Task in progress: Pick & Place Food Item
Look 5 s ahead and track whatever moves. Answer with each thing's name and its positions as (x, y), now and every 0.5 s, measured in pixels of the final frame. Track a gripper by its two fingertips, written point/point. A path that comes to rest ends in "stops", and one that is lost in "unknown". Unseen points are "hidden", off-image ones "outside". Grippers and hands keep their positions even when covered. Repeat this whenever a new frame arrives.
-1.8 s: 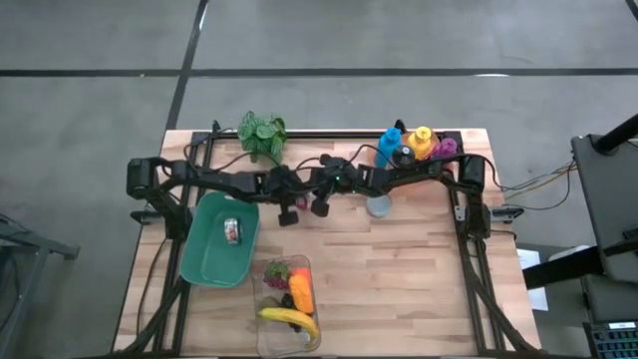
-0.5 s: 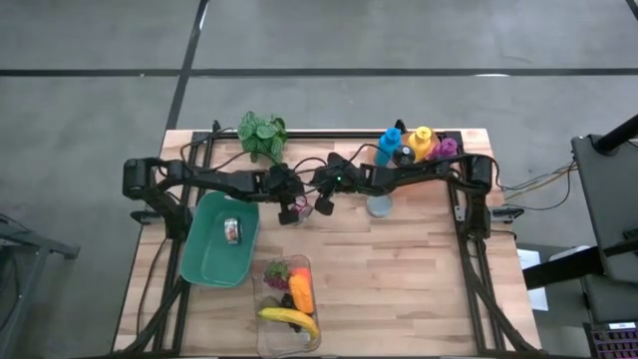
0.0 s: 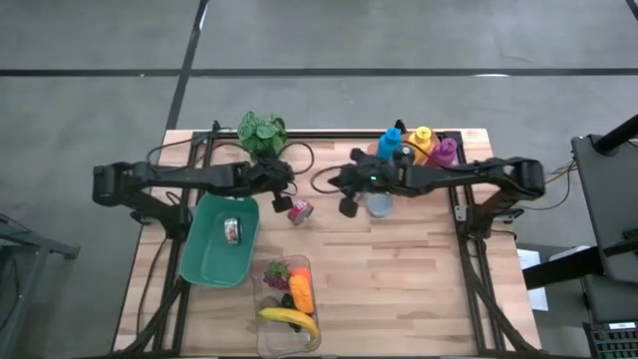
robot's left gripper: (292, 176)/(292, 176) (290, 170)/(290, 170) (293, 178)/(293, 178) (292, 180)/(292, 180) (292, 176)/(292, 176) (287, 176)/(287, 176) (285, 174)/(287, 177) (277, 169)/(290, 184) (286, 184)/(299, 203) (290, 199)/(305, 216) (288, 203)/(303, 220)
robot's right gripper: (327, 181)/(327, 181) (360, 189)/(360, 188) (387, 191)/(387, 191) stops

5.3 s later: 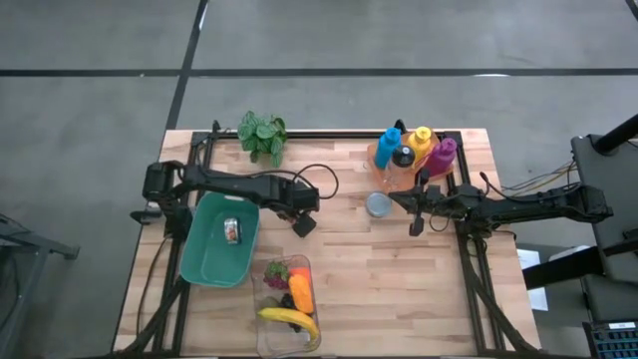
pink labeled can: hidden hidden hidden hidden hidden hidden (226, 229) (216, 229) (207, 230) (210, 234) (212, 235)
robot's left gripper: (286, 205)/(301, 221) (289, 205)/(301, 218) (291, 209)/(296, 215) (291, 209)/(296, 215) (286, 201)/(291, 208) (260, 204)/(267, 209) (229, 221)/(237, 224) (213, 224)/(222, 225) (198, 228)/(208, 228) (204, 232)/(213, 232) (207, 233)/(216, 233)

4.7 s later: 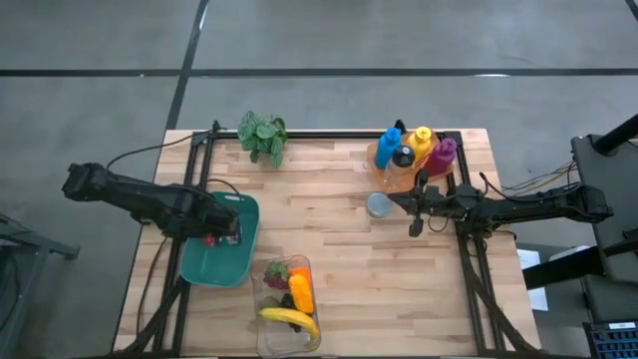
pink labeled can: (211, 235) (212, 235) (215, 236) (217, 235) (218, 231) (218, 228) stops
robot's left gripper: (206, 233)/(215, 234) (207, 233)/(216, 233) (208, 232)/(220, 231) (210, 233)/(223, 232) (208, 233)/(226, 231) (209, 225)/(227, 224) (236, 188)/(252, 192) (275, 172)/(288, 184) (294, 175)/(303, 190) (295, 169)/(303, 185) (295, 161)/(303, 176)

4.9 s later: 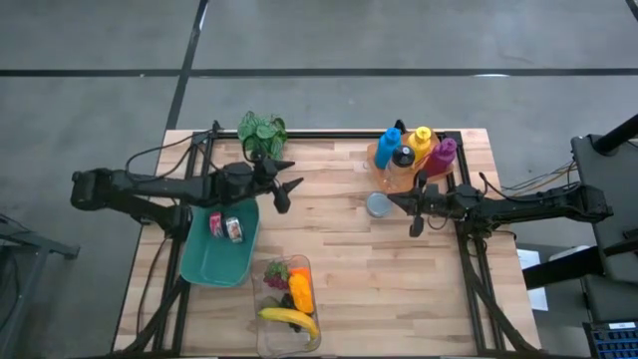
silver can with green label: (379, 204) (379, 204) (378, 204) (368, 204) (343, 207) (321, 211) (315, 208) stops
yellow bottle: (418, 147) (418, 147) (418, 147) (416, 147) (409, 152) stops
purple bottle: (440, 159) (440, 159) (440, 159) (437, 160) (428, 169) stops
clear bottle with black cap: (399, 167) (399, 167) (399, 166) (395, 164) (382, 163) stops
robot's left gripper: (295, 164)/(303, 179) (291, 152)/(300, 166) (291, 153)/(300, 167) (290, 155)/(300, 169) (290, 156)/(299, 170) (289, 158)/(298, 172) (288, 160)/(297, 174) (288, 160)/(297, 174) (289, 165)/(297, 178) (289, 166)/(297, 180) (289, 170)/(296, 184)
robot's right gripper: (387, 196)/(387, 195) (383, 202)/(383, 201) (374, 201)/(374, 201) (367, 211)/(367, 211) (339, 216)/(339, 216) (315, 222)/(315, 222) (309, 212)/(309, 212) (301, 207)/(301, 207) (309, 206)/(309, 206) (328, 210)/(328, 210) (343, 201)/(343, 201)

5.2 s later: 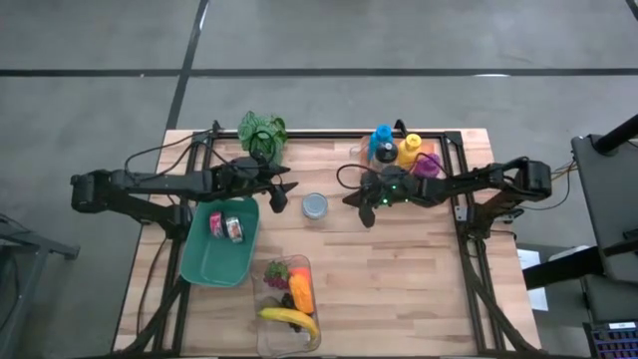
silver can with green label: (315, 206) (315, 206) (314, 206) (314, 206) (314, 206) (313, 206) (320, 206) (330, 202) (322, 192) stops
robot's right gripper: (343, 200)/(343, 200) (327, 207)/(327, 207) (325, 205)/(326, 205) (325, 204)/(325, 204) (325, 204)/(325, 203) (325, 203)/(325, 203) (323, 209)/(323, 208) (334, 214)/(334, 214) (334, 214)/(334, 213) (326, 197)/(326, 196) (324, 192)/(324, 192)

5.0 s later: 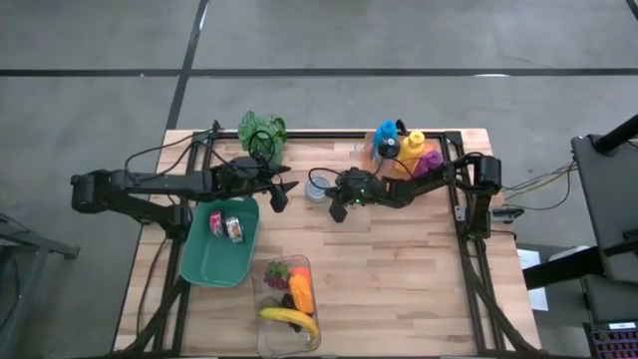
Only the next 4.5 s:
robot's right gripper: (324, 192)/(324, 192) (325, 193)/(325, 193) (329, 199)/(329, 199) (331, 201)/(331, 200) (330, 200)/(330, 200) (326, 205)/(326, 205) (359, 201)/(359, 200) (386, 210)/(386, 209) (387, 216)/(387, 215) (386, 218)/(386, 217)

